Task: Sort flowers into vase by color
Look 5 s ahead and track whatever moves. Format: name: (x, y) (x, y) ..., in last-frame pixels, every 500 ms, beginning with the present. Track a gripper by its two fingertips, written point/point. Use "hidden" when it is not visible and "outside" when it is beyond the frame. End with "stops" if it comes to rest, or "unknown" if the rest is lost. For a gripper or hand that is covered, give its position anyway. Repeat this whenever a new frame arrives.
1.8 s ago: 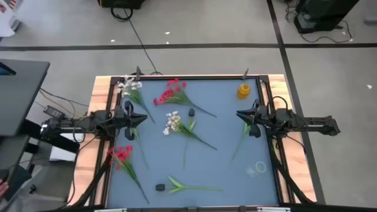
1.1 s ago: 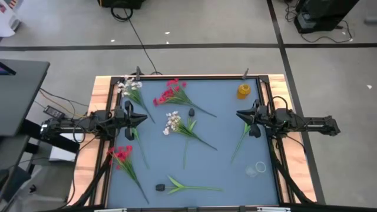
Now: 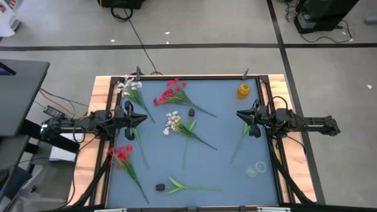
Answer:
yellow tulip: (244, 133) (244, 133) (244, 133) (244, 133) (244, 133) (244, 133) (244, 133) (244, 133) (244, 133) (244, 133) (242, 122)
robot's left gripper: (148, 117)/(148, 118) (148, 117)/(148, 118) (148, 117)/(148, 118) (146, 112)/(146, 114) (144, 110)/(145, 111) (149, 107)/(150, 108) (152, 106)/(155, 109) (152, 106)/(155, 109) stops
robot's right gripper: (237, 114)/(237, 112) (237, 114)/(237, 112) (237, 114)/(237, 112) (248, 93)/(249, 91) (251, 89)/(251, 89) (243, 88)/(243, 88) (230, 99)/(231, 100) (240, 122)/(244, 123) (247, 127)/(252, 127) (244, 130)/(249, 131) (242, 125)/(243, 125)

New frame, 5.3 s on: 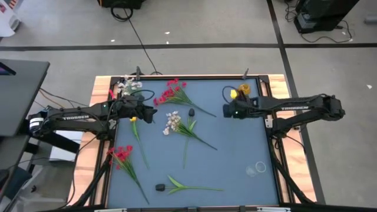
yellow tulip: (239, 105) (244, 66) (253, 60) (254, 60) (250, 64) (246, 68) stops
robot's left gripper: (153, 108)/(157, 111) (154, 107)/(158, 110) (155, 105)/(159, 108) (154, 101)/(158, 104) (154, 101)/(158, 103) (156, 104)/(159, 108) (156, 104)/(159, 109) (155, 109)/(158, 114) (154, 111)/(156, 116) (152, 113)/(154, 118) (152, 113)/(154, 119)
robot's right gripper: (233, 112)/(233, 112) (242, 67)/(242, 67) (255, 57)/(256, 57) (250, 66)/(251, 66) (241, 83)/(246, 83) (236, 94)/(241, 95) (209, 106)/(213, 106) (189, 130)/(191, 128) (189, 138)/(192, 135) (192, 141)/(194, 139) (192, 135)/(192, 135)

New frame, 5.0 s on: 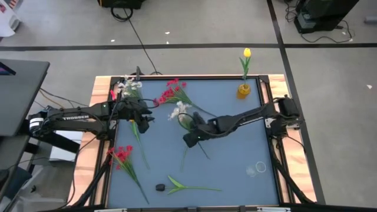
white flower bunch: (187, 123) (190, 95) (184, 76) (175, 72) (171, 72) (184, 68) (187, 67) (201, 63) (246, 54) (259, 60) (253, 62)
robot's left gripper: (152, 113)/(154, 119) (157, 110)/(159, 116) (168, 97)/(170, 103) (177, 96)/(178, 101) (192, 95)/(194, 100) (186, 93)/(187, 94) (184, 100)/(184, 101) (182, 93)/(182, 97) (180, 89)/(181, 94) (182, 92)/(182, 96) (182, 93)/(183, 97)
robot's right gripper: (192, 135)/(192, 135) (195, 111)/(195, 111) (191, 95)/(191, 94) (182, 93)/(182, 93) (180, 91)/(181, 90) (182, 86)/(183, 84) (182, 83)/(184, 80) (197, 77)/(197, 77) (240, 65)/(241, 65) (251, 67)/(252, 67) (248, 71)/(249, 71)

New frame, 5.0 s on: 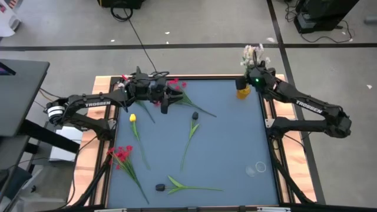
white flower bunch: (253, 62) (248, 63) (245, 64) stops
white flower bunch: (134, 95) (134, 95) (135, 95) (135, 95) (136, 95) (143, 90) (166, 82) (184, 83) (196, 86) (207, 86) (224, 84)
robot's left gripper: (182, 93)/(183, 97) (178, 96)/(180, 100) (157, 115)/(161, 117) (139, 103)/(145, 104) (138, 101)/(144, 100) (142, 101)/(143, 101) (170, 90)/(170, 90) (187, 100)/(186, 100) (197, 102)/(197, 102) (200, 100)/(200, 102) (197, 96)/(197, 101)
robot's right gripper: (248, 71)/(249, 71) (247, 78)/(254, 78) (236, 78)/(242, 78) (222, 91)/(227, 90) (220, 96)/(225, 94) (225, 92)/(230, 90) (242, 73)/(246, 72) (212, 93)/(212, 87) (196, 99)/(197, 92) (197, 97)/(197, 97) (221, 92)/(221, 92)

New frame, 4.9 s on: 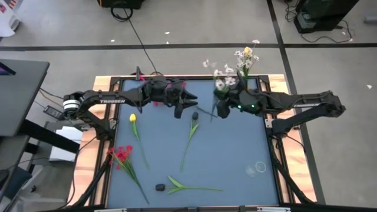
white flower bunch: (221, 84) (239, 83) (249, 92) (253, 93) (249, 92) (240, 96) (252, 86) (272, 64) (264, 61) (255, 63) (249, 68)
robot's left gripper: (197, 98)/(197, 103) (196, 94)/(197, 99) (186, 95)/(187, 100) (186, 88)/(188, 94) (184, 84)/(186, 89) (174, 73)/(175, 78) (174, 91)/(175, 96) (177, 94)/(179, 98) (177, 96)/(180, 100) (176, 99)/(179, 104) (158, 115)/(163, 117)
robot's right gripper: (215, 93)/(215, 92) (232, 90)/(232, 90) (240, 99)/(240, 98) (244, 96)/(245, 96) (239, 94)/(240, 94) (231, 101)/(231, 101) (241, 90)/(242, 90) (264, 67)/(265, 67) (257, 62)/(258, 62) (248, 68)/(252, 68) (248, 87)/(255, 86)

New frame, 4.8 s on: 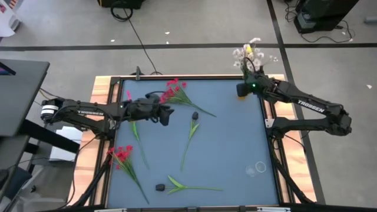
white flower bunch: (250, 65) (247, 73) (247, 74) (247, 74) (247, 75) (247, 76) (247, 77) (247, 77) (246, 77) stops
yellow tulip: (138, 137) (138, 137) (138, 137) (138, 137) (138, 137) (138, 137) (138, 138) (137, 136) (153, 124) (182, 109) (192, 107)
robot's left gripper: (170, 108)/(174, 111) (151, 120)/(157, 121) (146, 125)/(151, 126) (139, 131)/(145, 132) (139, 131)/(145, 133) (139, 131)/(144, 132) (135, 134)/(141, 135) (135, 137)/(139, 137) (152, 133)/(153, 133) (187, 111)/(187, 112) (198, 114)/(198, 115)
robot's right gripper: (245, 84)/(252, 83) (248, 85)/(255, 84) (248, 84)/(255, 84) (245, 86)/(252, 86) (244, 87)/(251, 87) (241, 91)/(247, 90) (241, 94)/(248, 92) (241, 95)/(247, 93) (232, 96)/(236, 95) (216, 102)/(219, 99) (195, 110)/(198, 104)

